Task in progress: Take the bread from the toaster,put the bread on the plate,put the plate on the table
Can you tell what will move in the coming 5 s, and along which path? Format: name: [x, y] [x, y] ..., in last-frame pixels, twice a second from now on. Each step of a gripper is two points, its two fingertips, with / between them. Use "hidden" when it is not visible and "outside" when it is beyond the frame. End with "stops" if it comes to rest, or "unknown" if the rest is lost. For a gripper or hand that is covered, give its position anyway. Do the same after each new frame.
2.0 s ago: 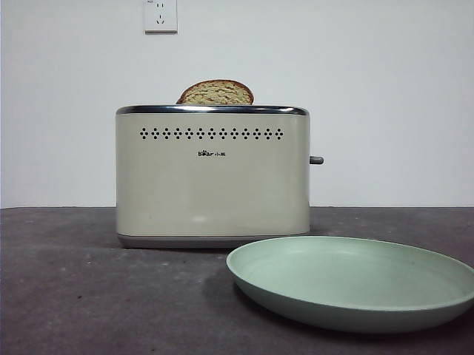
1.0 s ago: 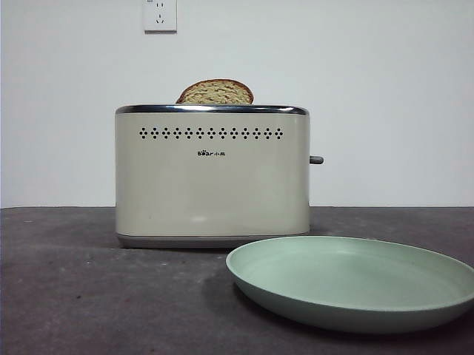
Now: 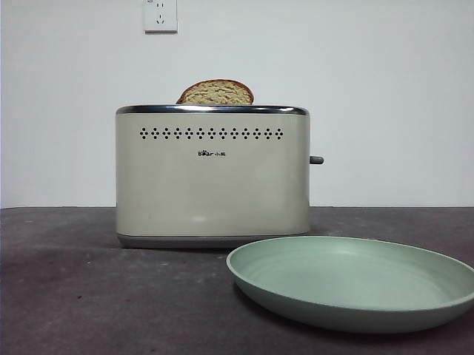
slice of bread: [217, 130] [217, 130] [217, 130] [217, 130] [217, 130] [217, 130] [217, 131] [217, 119] [210, 36] [201, 0] hidden
left gripper: outside outside outside [122, 18]/[144, 0] [166, 44]/[191, 21] [196, 89]/[220, 77] [210, 97]/[215, 96] [208, 85]/[214, 83] [205, 26]/[210, 24] outside outside
right gripper: outside outside outside outside outside outside outside outside outside [455, 65]/[473, 84] [432, 104]/[470, 123]

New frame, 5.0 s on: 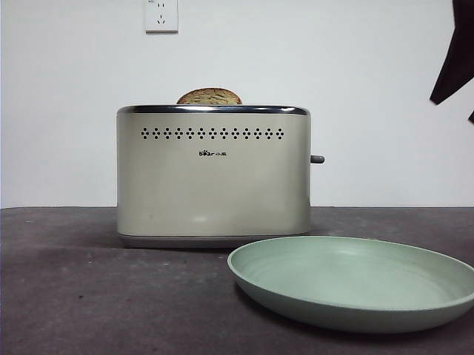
slice of bread: hidden [68, 0] [46, 0] [47, 0] [85, 0] [160, 46] [194, 137] [201, 188] [211, 252] [226, 284] [226, 285]
light green plate: [353, 283] [353, 283] [353, 283] [352, 283] [307, 238] [206, 178] [195, 175] [196, 191] [206, 253] [225, 290] [226, 291]
left gripper: outside outside outside outside outside [152, 2]/[165, 1] [170, 102]/[199, 57] [179, 88]/[204, 41] outside outside outside
right gripper: [433, 101]/[471, 121] [405, 163]/[443, 180] [408, 236]/[441, 247] [412, 267]/[421, 269] [370, 206]/[378, 208] [295, 154]/[304, 156] [289, 151]/[298, 154] [288, 160]/[297, 163] [292, 213]/[301, 215] [306, 258]/[320, 260] [312, 236]/[341, 245]

